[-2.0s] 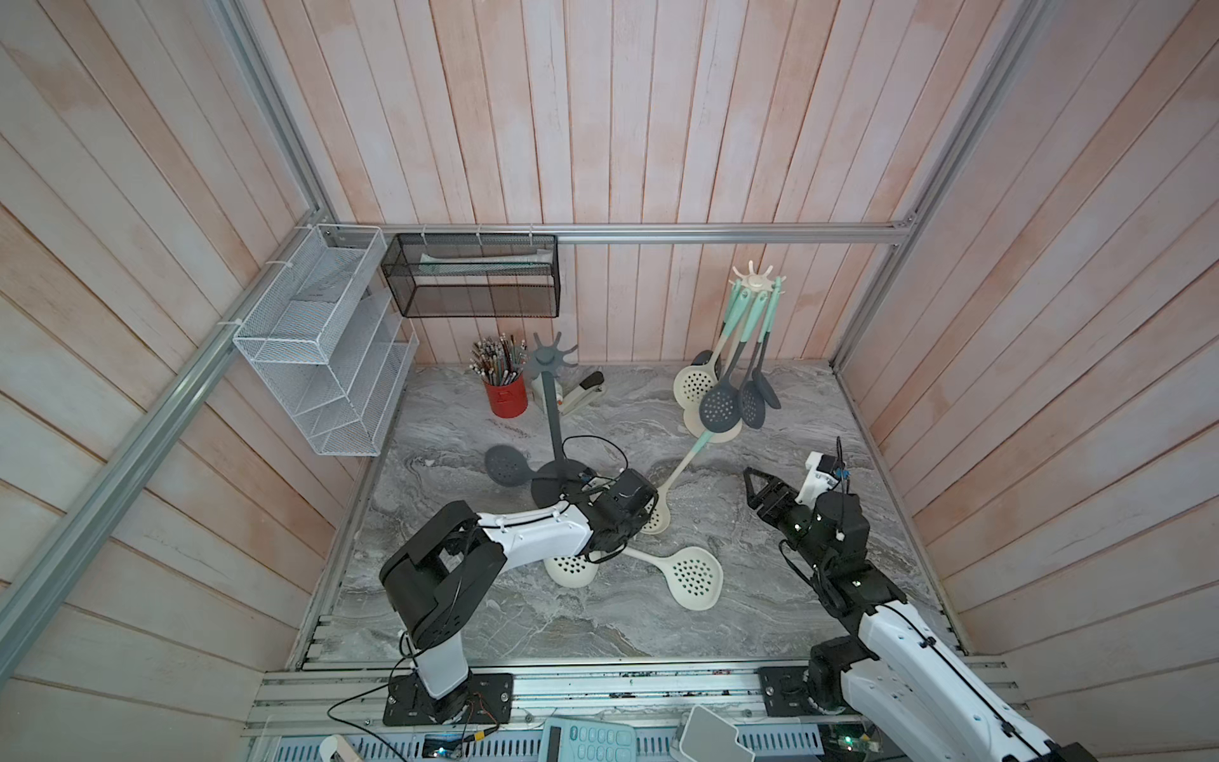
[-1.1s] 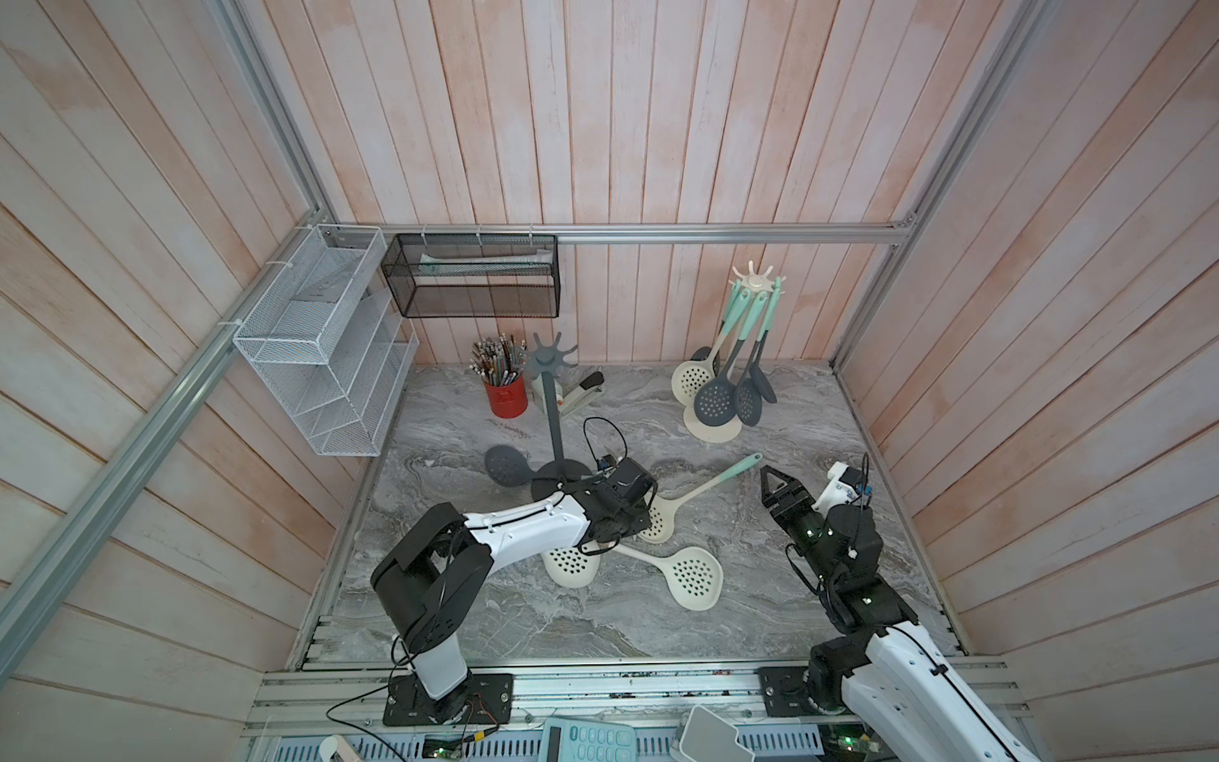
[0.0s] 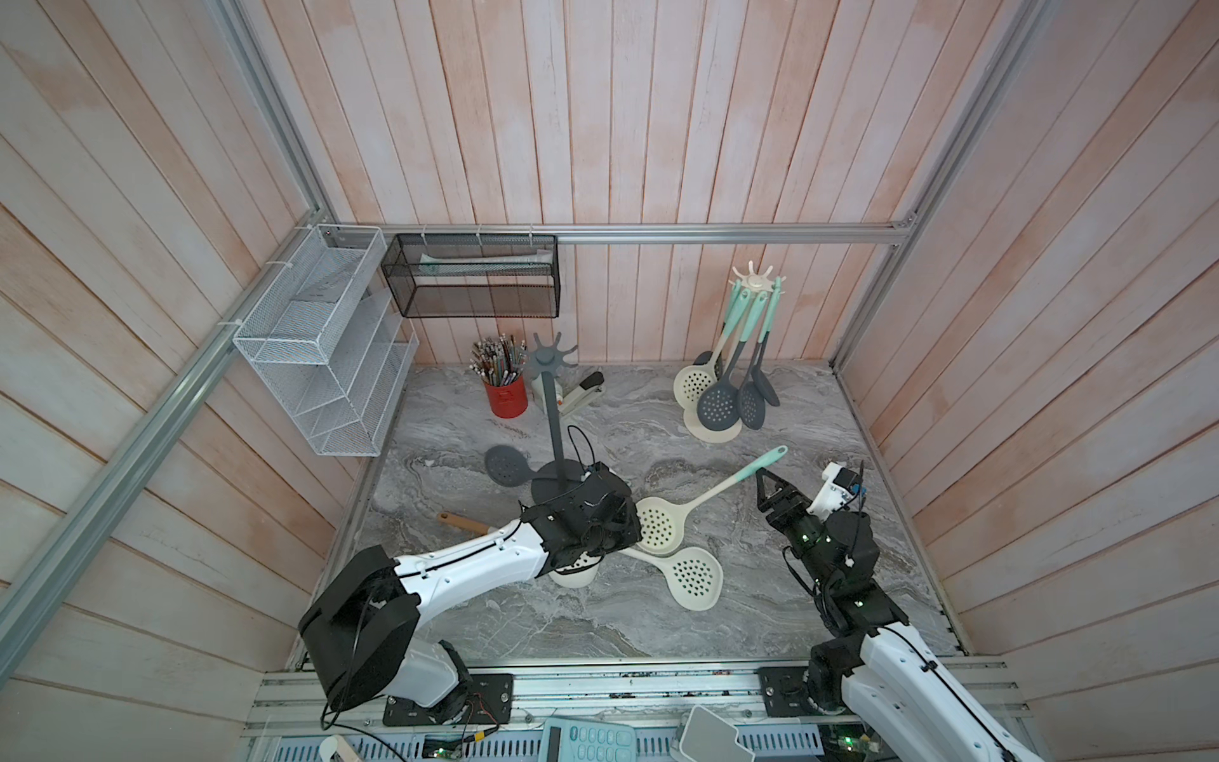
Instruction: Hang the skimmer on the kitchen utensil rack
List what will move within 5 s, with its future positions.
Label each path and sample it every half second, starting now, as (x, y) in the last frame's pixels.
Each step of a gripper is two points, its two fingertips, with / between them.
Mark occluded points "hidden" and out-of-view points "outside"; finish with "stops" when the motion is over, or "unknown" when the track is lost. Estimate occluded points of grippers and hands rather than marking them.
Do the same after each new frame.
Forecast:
cream skimmer with mint handle: (703, 505) (705, 503) (711, 498) (707, 496) (687, 503) (668, 500) (653, 501) (646, 502) (639, 494) (613, 465) (613, 452)
robot's left gripper: (638, 528)/(639, 528) (642, 532)/(643, 532) (644, 530)/(647, 529) (624, 524)/(657, 524) (639, 514)/(666, 533) (650, 496)/(671, 520) (651, 484)/(666, 506) (658, 493)/(660, 496) (645, 484)/(646, 485) (610, 454)/(612, 454) (609, 440)/(610, 440)
robot's right gripper: (761, 470)/(778, 484) (745, 468)/(758, 477) (744, 455)/(746, 457) (737, 447)/(740, 447) (693, 457)/(696, 455) (672, 452)/(674, 449) (648, 453)/(649, 450) (643, 458)/(644, 454) (641, 461)/(647, 445) (651, 440)/(668, 424) (652, 450)/(670, 432)

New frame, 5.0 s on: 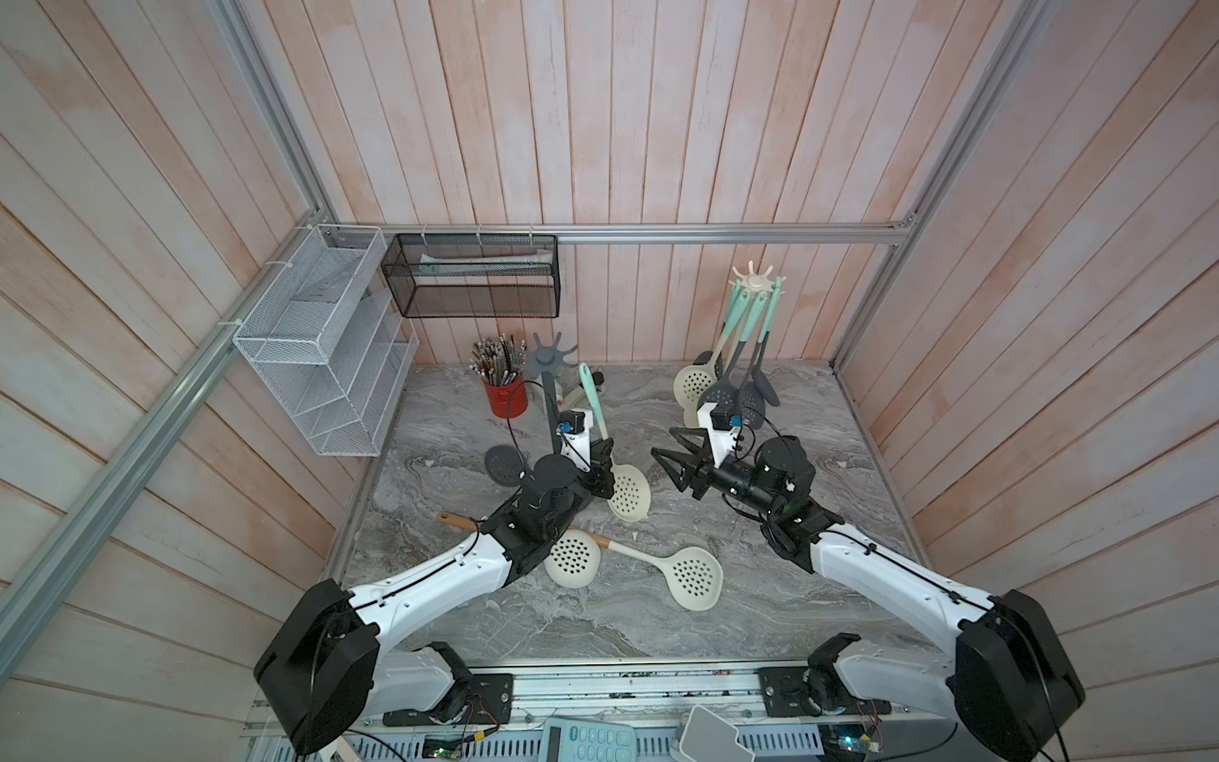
cream skimmer with mint handle: (613, 451) (621, 446) (617, 438) (615, 444) (606, 443) (596, 441) (585, 434) (578, 431) stops
white skimmer with wooden handle: (663, 570) (663, 570) (663, 570) (663, 570) (663, 570) (663, 570) (663, 570) (663, 570) (663, 568) (666, 559) (674, 547)
robot's left gripper: (609, 440)/(611, 440) (617, 434)/(619, 435) (611, 429)/(613, 429) (610, 434)/(611, 434) (601, 436)/(602, 436) (584, 437)/(604, 438) (560, 452)/(602, 453) (545, 489)/(590, 491) stops
robot's right gripper: (652, 450)/(670, 432) (656, 455)/(673, 436) (657, 455)/(674, 436) (657, 456)/(674, 436) (655, 457)/(672, 438) (654, 457)/(671, 440) (669, 472)/(690, 468) (690, 520)/(714, 525) (696, 559)/(721, 566) (706, 567)/(716, 570) (725, 562)/(728, 563)

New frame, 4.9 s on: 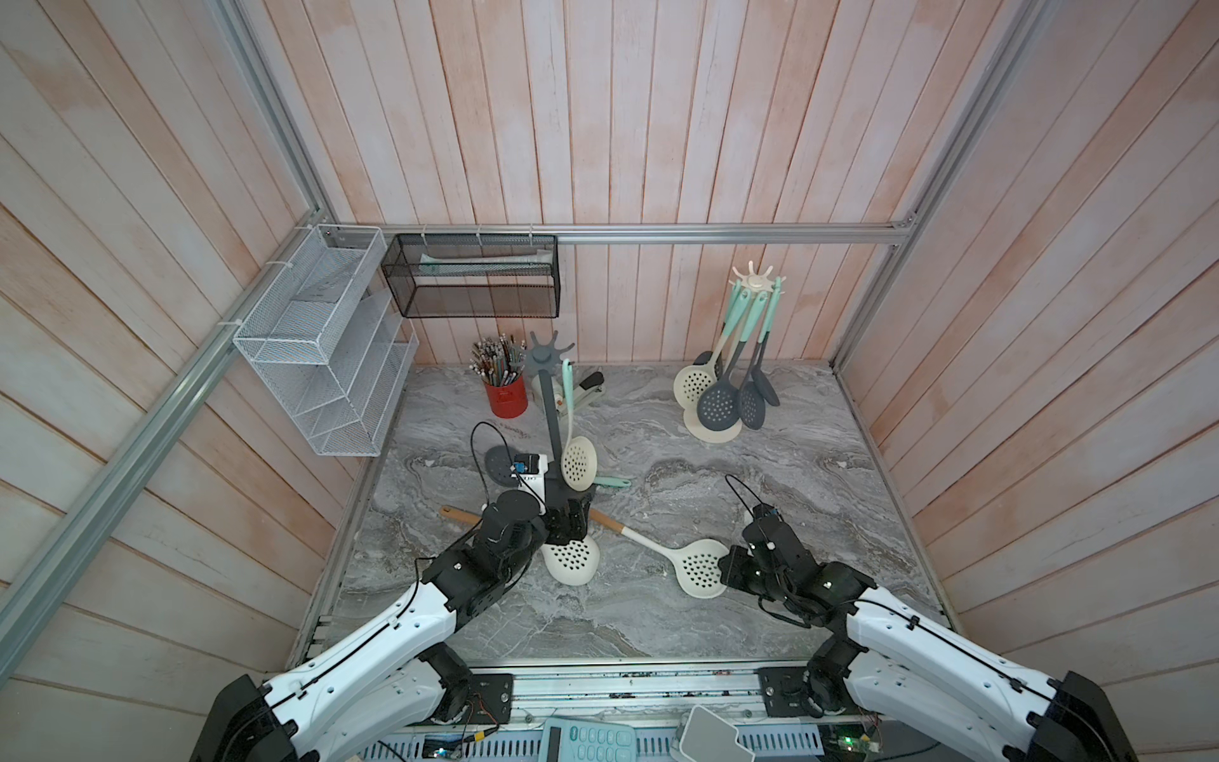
white skimmer with wooden handle: (668, 552) (695, 526) (710, 476) (705, 454) (694, 453) (681, 456) (669, 460) (659, 462) (658, 461) (656, 461) (643, 467)
robot's left gripper: (545, 493)/(589, 496) (549, 493)/(593, 497) (566, 491)/(604, 497) (588, 481)/(621, 491) (595, 467)/(622, 481) (599, 452)/(623, 473) (601, 440)/(622, 457) (614, 429)/(632, 443) (629, 432)/(638, 438) (632, 430)/(636, 433) (620, 431)/(624, 434)
robot's right gripper: (721, 562)/(724, 563) (749, 547)/(752, 548) (762, 512)/(764, 514) (757, 496)/(759, 497) (747, 492)/(748, 492) (736, 494)/(737, 494) (720, 497)/(720, 497) stops

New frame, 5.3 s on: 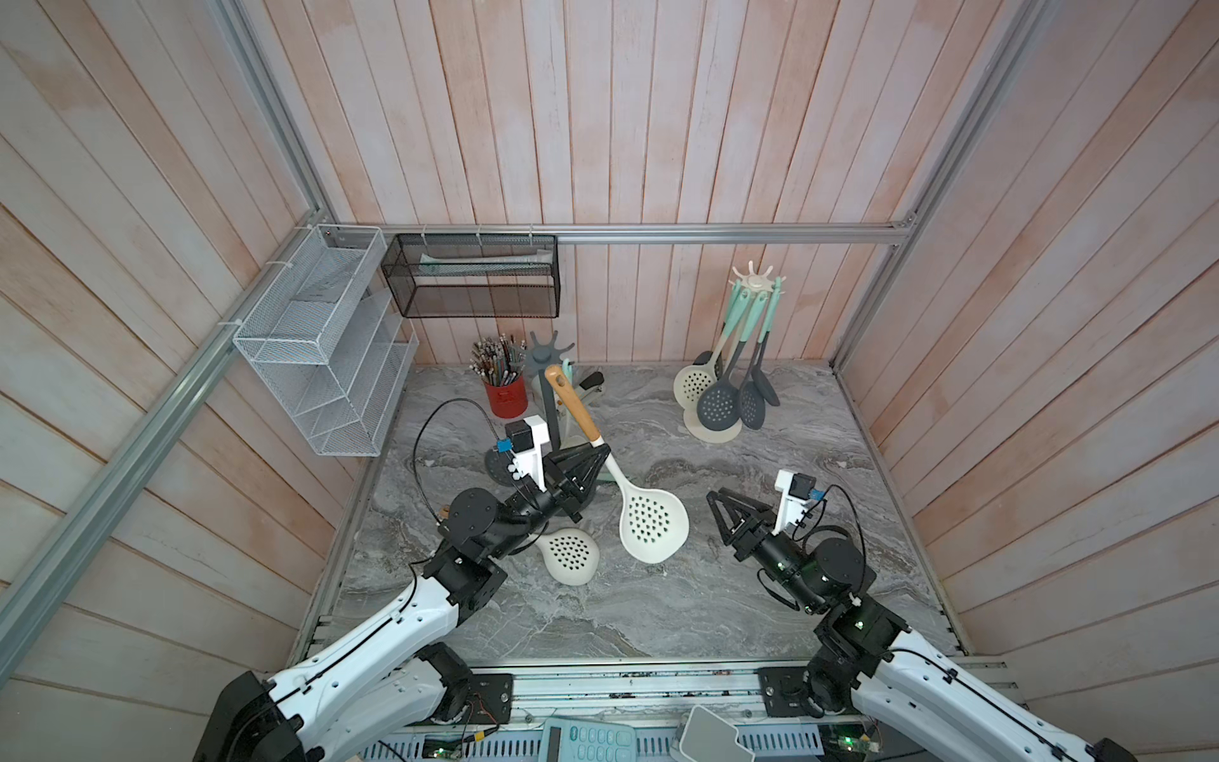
white skimmer with wooden handle: (625, 476) (609, 501) (600, 504) (598, 498) (593, 491) (588, 483) (586, 481) (584, 481) (583, 480) (583, 474) (575, 459)
robot's left gripper: (604, 443)/(608, 446) (599, 474)/(603, 477) (591, 474)/(594, 477) (586, 465)/(589, 468) (579, 455)/(583, 458) (577, 452)/(580, 454) (572, 443)/(575, 446) (577, 447)/(580, 449) (572, 446)/(575, 448) (571, 442)/(574, 444) (560, 429)/(564, 431)
robot's right gripper: (710, 493)/(721, 491) (695, 494)/(713, 488) (677, 496)/(696, 485) (654, 506)/(675, 487) stops

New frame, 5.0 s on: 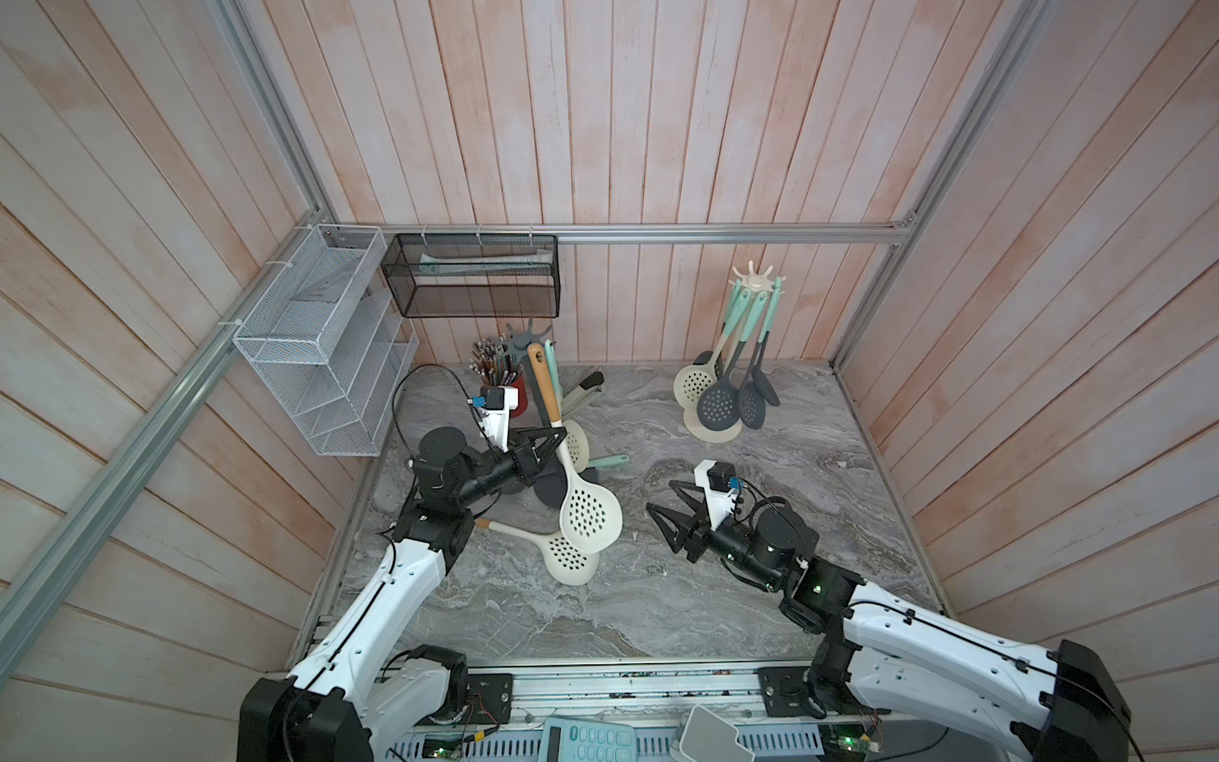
robot's left gripper: (560, 429)/(564, 431) (557, 430)/(563, 431) (557, 442)/(572, 443) (539, 445)/(570, 445) (514, 495)/(546, 483) (520, 548)/(539, 523) (525, 545)/(533, 522) (529, 539)/(532, 523) stops
robot's right gripper: (648, 505)/(670, 484) (648, 504)/(670, 484) (648, 504)/(670, 484) (639, 509)/(663, 488) (625, 519)/(649, 498) (628, 524)/(651, 504) stops

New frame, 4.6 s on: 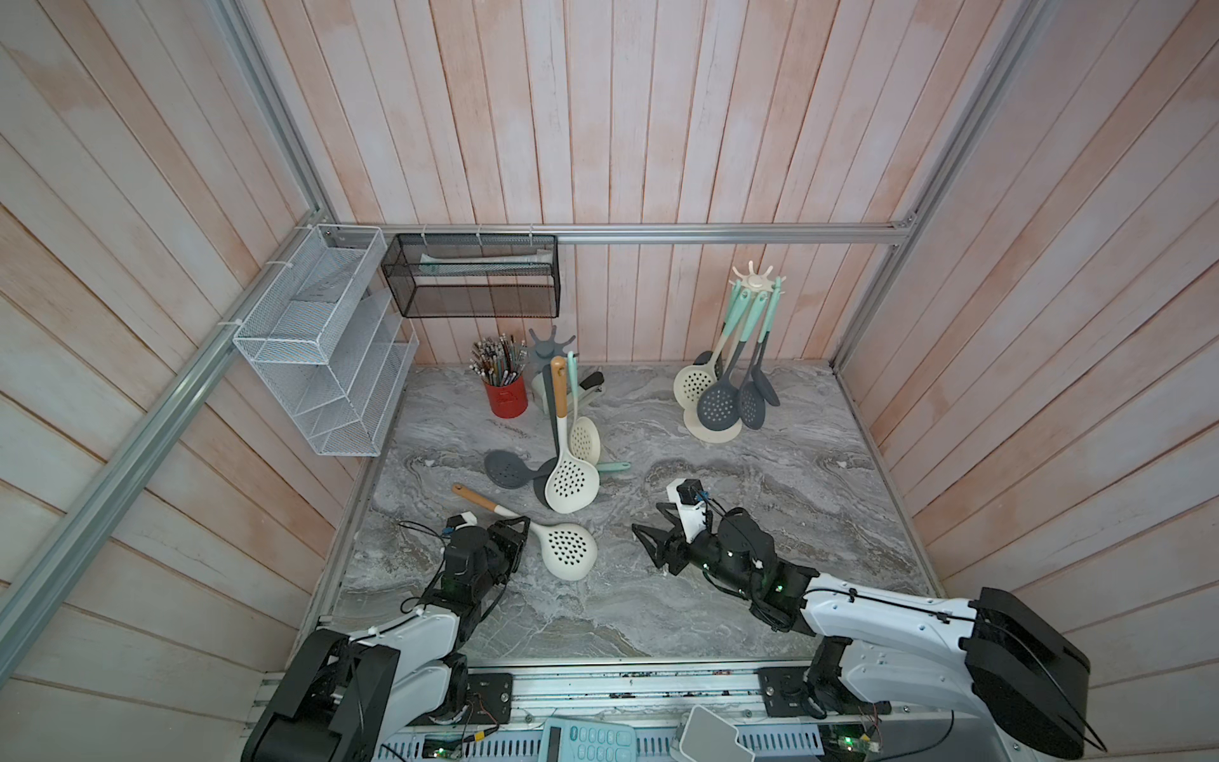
white skimmer with wooden handle: (535, 533) (536, 531) (536, 526) (525, 520) (517, 512) (514, 501) (514, 490) (539, 495) (564, 501) (589, 507) (596, 507)
robot's left gripper: (522, 535)/(527, 519) (525, 529)/(529, 515) (529, 515)/(530, 510) (521, 511)/(522, 508) (514, 508)/(516, 505) (511, 500)/(515, 498) (523, 497)/(528, 496) (549, 511)/(554, 512) (576, 521)/(582, 522) (589, 521)/(594, 523) (595, 521)/(600, 522)
robot's right gripper: (633, 525)/(657, 507) (634, 526)/(657, 507) (634, 526)/(657, 507) (633, 527)/(656, 508) (631, 523)/(654, 504) (630, 516)/(654, 497) (627, 507)/(650, 486) (599, 495)/(624, 470) (580, 468)/(608, 446) (567, 440)/(598, 423) (584, 426)/(595, 422)

